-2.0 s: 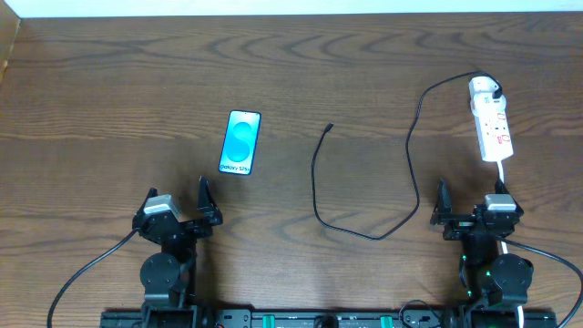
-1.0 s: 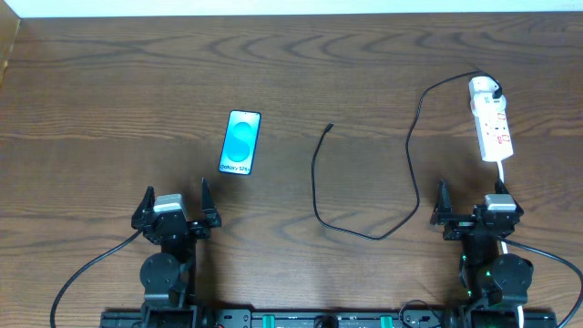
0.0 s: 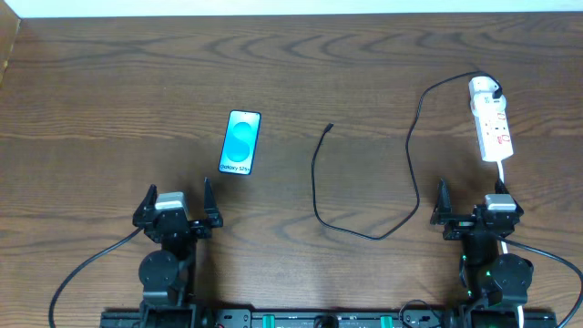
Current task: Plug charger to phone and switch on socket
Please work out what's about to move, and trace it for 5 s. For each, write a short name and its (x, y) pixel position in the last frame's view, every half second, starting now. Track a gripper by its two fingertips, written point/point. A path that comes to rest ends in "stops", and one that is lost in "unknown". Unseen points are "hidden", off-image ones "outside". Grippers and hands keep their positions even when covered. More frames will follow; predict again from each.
left gripper: (207, 177)/(153, 184) (206, 141)/(132, 146) (231, 115)/(171, 116) (249, 110)/(198, 109) (258, 119)/(210, 117) (264, 127)/(218, 125) (265, 131)/(219, 128) (261, 134)/(216, 131) (256, 134)/(217, 131) (254, 127)/(216, 130) (253, 117)/(221, 132)

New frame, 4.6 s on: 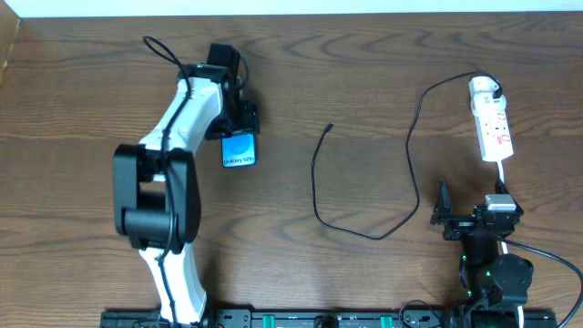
blue-screen smartphone: (237, 136) (241, 130) (246, 123) (261, 114) (264, 112) (264, 112) (264, 112) (265, 113) (266, 113) (268, 108) (282, 77)
left gripper: (254, 125)/(215, 129) (253, 114)/(222, 133) (252, 104)/(230, 136) (263, 91)/(255, 132) (266, 89)/(261, 131) (265, 90)/(262, 132) (265, 91)/(263, 133) (266, 91)/(264, 133) (266, 92)/(264, 134) (267, 88)/(264, 130) (270, 70)/(264, 106)
right gripper: (442, 179)/(499, 179) (441, 179)/(496, 182) (439, 179)/(493, 184) (435, 177)/(486, 179) (412, 154)/(452, 160) (385, 128)/(412, 138) (357, 101)/(372, 116) (325, 103)/(335, 114) (291, 112)/(298, 119) (273, 112)/(278, 117) (287, 83)/(294, 90)

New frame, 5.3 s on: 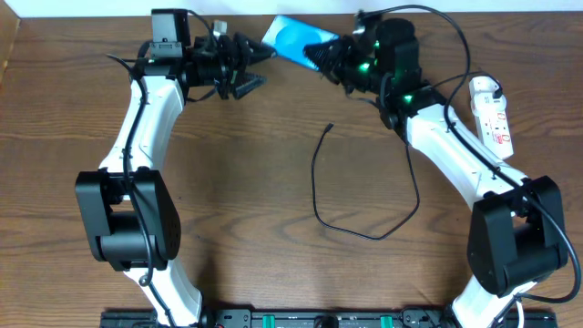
blue-screen smartphone: (301, 43) (286, 32) (276, 32) (266, 37) (256, 48) (245, 60) (240, 65) (240, 65) (239, 58) (239, 46) (248, 47)
left gripper: (275, 52)/(265, 80) (271, 10)/(262, 42) (269, 13)/(258, 38) (264, 20)/(252, 39) (254, 31)/(243, 46) (243, 43)/(234, 53) (239, 47)/(230, 56) (239, 47)/(230, 56) (239, 40)/(231, 49) (240, 26)/(233, 38) (249, 28)/(241, 39)
right gripper: (304, 50)/(312, 59) (285, 36)/(293, 49) (277, 37)/(287, 56) (278, 51)/(291, 71) (295, 83)/(309, 100) (311, 116)/(327, 128) (319, 130)/(331, 138) (316, 124)/(322, 130) (305, 109)/(309, 114) (293, 104)/(296, 108) (285, 107)/(289, 111)

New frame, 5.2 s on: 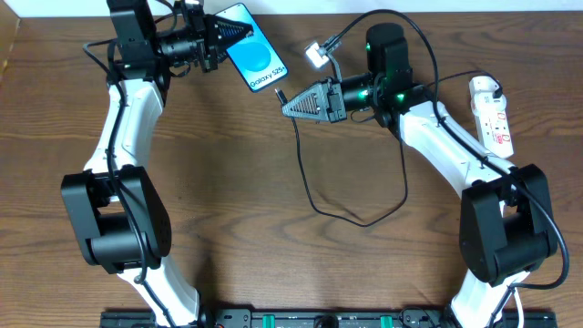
blue-screen smartphone: (251, 47) (257, 49) (257, 48) (256, 47) (256, 47) (257, 47) (261, 49) (259, 93) (255, 140) (253, 149) (248, 151)
black charger cable: (401, 149) (400, 149) (400, 149) (399, 148) (399, 148) (399, 148) (399, 150) (400, 160) (401, 170) stops
left gripper: (252, 28)/(244, 39) (259, 29)/(251, 40) (259, 28)/(251, 40) (258, 28)/(250, 39) (258, 27)/(250, 39) (260, 28)/(251, 40) (266, 30)/(257, 42) (264, 77)/(255, 85) (259, 127)/(251, 130) (253, 137)/(236, 139) (236, 137)/(204, 143)
right gripper: (282, 108)/(286, 112) (282, 108)/(285, 111) (281, 106)/(285, 110) (281, 104)/(284, 108) (280, 103)/(284, 107) (280, 103)/(284, 107) (287, 97)/(292, 103) (313, 97)/(318, 104) (328, 111)/(333, 117) (340, 115)/(344, 120) (358, 109)/(363, 114)

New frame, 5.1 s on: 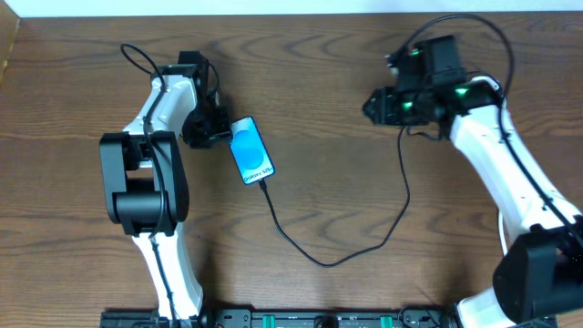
left gripper: (231, 137)/(196, 144) (223, 121)/(178, 128) (214, 105)/(161, 112) (209, 96)/(150, 102) stops
right gripper: (363, 108)/(368, 113) (422, 111)/(426, 115) (480, 114)/(484, 118) (514, 115)/(516, 119) (509, 114)/(511, 118) (504, 113)/(507, 117) (498, 110)/(500, 114) (496, 108)/(499, 112) (505, 102)/(510, 109) (487, 110)/(497, 125) (456, 135)/(491, 147)

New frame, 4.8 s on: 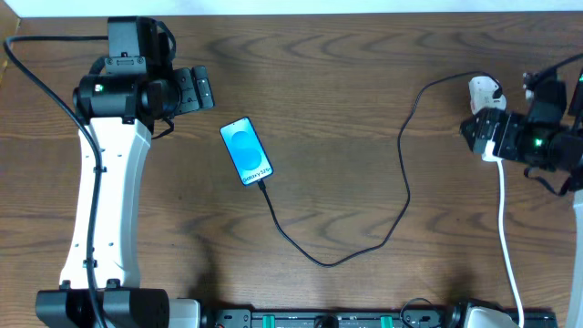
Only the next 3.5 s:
left gripper: (209, 96)/(150, 102) (209, 96)/(150, 102) (209, 96)/(150, 102) (209, 96)/(150, 102) (205, 107)/(139, 111) (204, 132)/(131, 133) (216, 177)/(164, 179) (215, 179)/(164, 182)
right gripper: (461, 126)/(475, 144) (449, 149)/(515, 150) (429, 183)/(486, 178) stops

